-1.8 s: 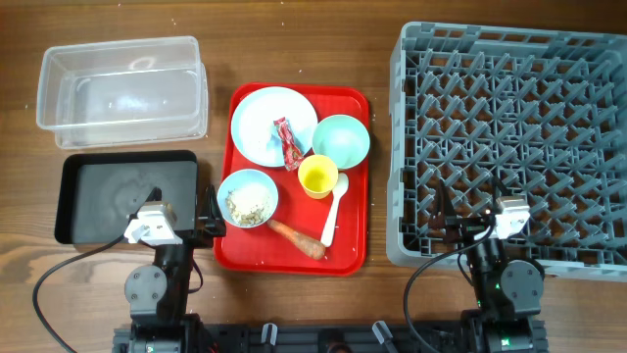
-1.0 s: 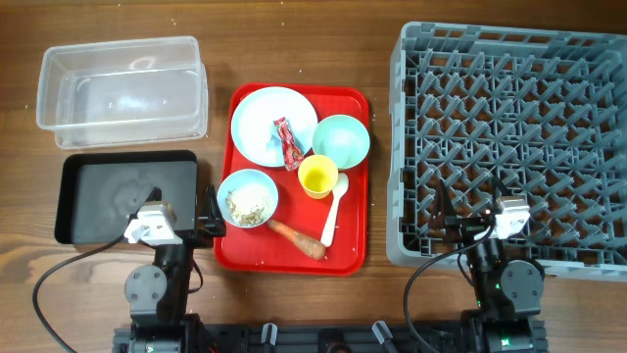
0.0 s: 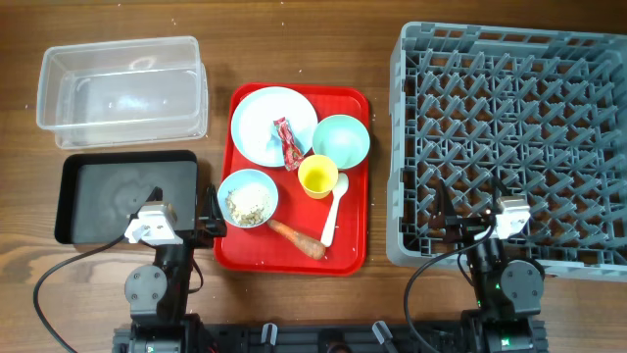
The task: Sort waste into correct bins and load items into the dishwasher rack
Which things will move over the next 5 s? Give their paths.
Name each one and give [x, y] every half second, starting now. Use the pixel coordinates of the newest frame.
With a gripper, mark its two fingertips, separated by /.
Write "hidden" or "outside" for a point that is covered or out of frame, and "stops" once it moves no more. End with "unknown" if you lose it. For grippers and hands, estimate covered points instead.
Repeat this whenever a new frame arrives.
crumpled white tissue: [262, 135] [262, 135] [262, 135] [262, 135] hidden hidden hidden hidden hidden [104, 119] [104, 119]
robot's left gripper: [160, 188]/[210, 186] [161, 188]/[210, 184] [164, 160]/[214, 149] [177, 120]/[226, 110] [233, 124]/[275, 125] [243, 134]/[269, 135] [255, 140]/[265, 141] [188, 78]/[205, 76] [154, 81]/[188, 72] [259, 131]/[291, 123] [284, 140]/[295, 137]
robot's right gripper: [441, 181]/[492, 178] [438, 181]/[486, 180] [431, 165]/[481, 166] stops

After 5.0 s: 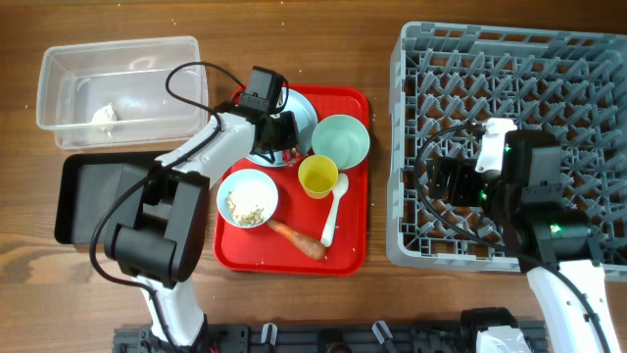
red candy wrapper: [283, 140] [242, 103] [198, 98] [170, 103] stops
yellow cup: [317, 176] [317, 176] [317, 176] [317, 176] [316, 175] [309, 175] [319, 114] [355, 107] [368, 110] [373, 112] [378, 114]
robot's left gripper: [284, 140]/[295, 137] [274, 127]/[274, 127] [143, 72]/[148, 69] [162, 97]/[189, 87] [275, 153]/[300, 157] [296, 171]/[296, 171] [300, 108]/[300, 108] [347, 115]/[347, 115] [363, 127]/[363, 127] stops
robot's right gripper: [429, 165]/[479, 167] [429, 167]/[479, 169] [429, 167]/[479, 169] [429, 166]/[479, 169] [429, 167]/[479, 169] [429, 167]/[479, 169] [395, 133]/[436, 119] [370, 149]/[383, 113] [371, 146]/[382, 105] [371, 151]/[379, 108] [373, 141]/[379, 110]

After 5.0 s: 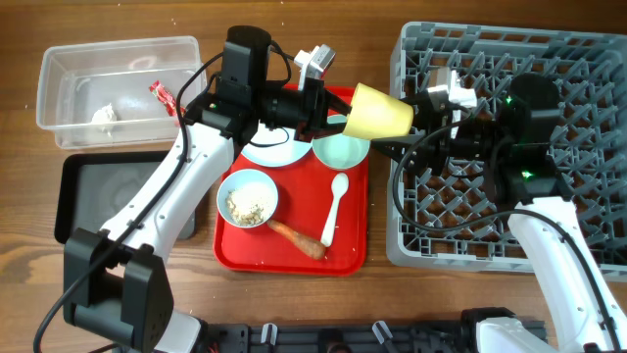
yellow cup: [378, 114] [379, 117] [379, 122] [381, 122] [387, 118] [374, 154] [306, 176] [290, 179] stops
robot's left gripper: [366, 124]/[367, 124] [367, 124]/[367, 124] [367, 128]/[367, 128] [370, 129]/[370, 129] [374, 129]/[374, 129] [350, 129]/[358, 125] [304, 130]/[316, 123] [254, 159]/[287, 150] [217, 160]/[253, 151] [131, 178]/[173, 145] [131, 179]/[173, 146]
robot's right gripper: [373, 141]/[379, 110] [373, 145]/[379, 98] [373, 154]/[372, 108] [373, 152]/[372, 107] [373, 143]/[373, 103] [371, 140]/[371, 103] [371, 138]/[371, 109] [367, 143]/[372, 121] [369, 147]/[399, 133] [298, 171]/[332, 142] [270, 181]/[310, 157]

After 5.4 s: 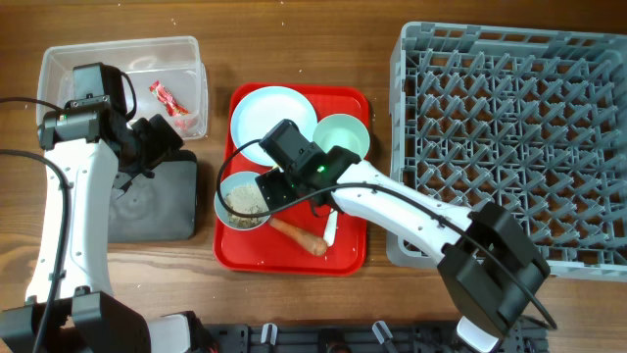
yellow cup: hidden hidden hidden hidden [552, 152] [567, 169] [562, 170] [565, 169] stops
robot's right gripper: [265, 190]/[302, 171] [275, 180]/[304, 168] [282, 178]/[308, 168] [435, 111]/[469, 115] [594, 130]/[623, 153] [564, 152]/[590, 172] [554, 133]/[597, 165] [378, 104]/[423, 95] [334, 129]/[375, 122] [360, 134]/[360, 134] [513, 59]/[513, 59]

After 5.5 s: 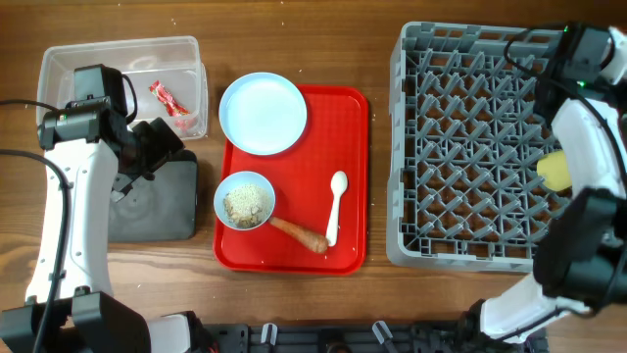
light blue plate: [263, 114] [263, 114] [263, 114] [263, 114] [291, 109] [362, 96] [433, 84] [473, 77] [464, 78] stops
robot's left gripper: [132, 183]/[174, 150] [133, 183]/[174, 150] [133, 183]/[174, 150] [133, 183]/[175, 150] [133, 184]/[175, 151] [133, 184]/[175, 151] [133, 184]/[175, 151] [133, 185]/[175, 152] [145, 182]/[186, 150] [240, 176]/[288, 167] [268, 192]/[304, 189]
robot's right gripper: outside [522, 116]/[532, 116] [474, 99]/[503, 103] [303, 100]/[336, 89] [295, 118]/[302, 118] [368, 99]/[368, 99] [521, 59]/[522, 59] [442, 99]/[485, 93] [360, 120]/[408, 103] [348, 151]/[391, 136] [354, 152]/[399, 138]

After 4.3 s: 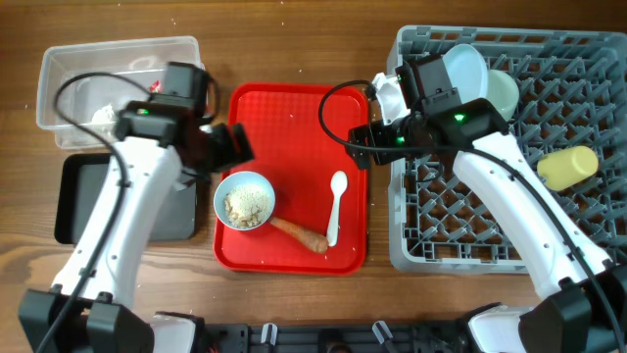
light blue bowl: [245, 200] [245, 200] [253, 193] [226, 183] [188, 174] [147, 170] [128, 151] [133, 152] [154, 149] [219, 152] [275, 156]
rice and peanut scraps: [246, 206] [246, 206] [254, 199] [227, 187] [189, 177] [139, 177] [133, 201] stops
robot's left gripper: [200, 174]/[247, 154] [264, 188]/[309, 184] [282, 193]/[289, 193] [268, 185]/[268, 185] [216, 159]/[216, 159] [149, 153]/[149, 153] [120, 145]/[120, 145] [128, 150]/[128, 150] [129, 150]/[129, 150] [239, 147]/[239, 147] [287, 157]/[310, 158]
robot's right gripper: [347, 149]/[391, 135] [352, 152]/[396, 138] [355, 154]/[400, 139] [356, 154]/[401, 140] [356, 155]/[401, 141] [356, 154]/[401, 141] [356, 155]/[401, 142] [356, 155]/[402, 143] [358, 157]/[403, 145] [358, 156]/[404, 146] [353, 142]/[398, 132]

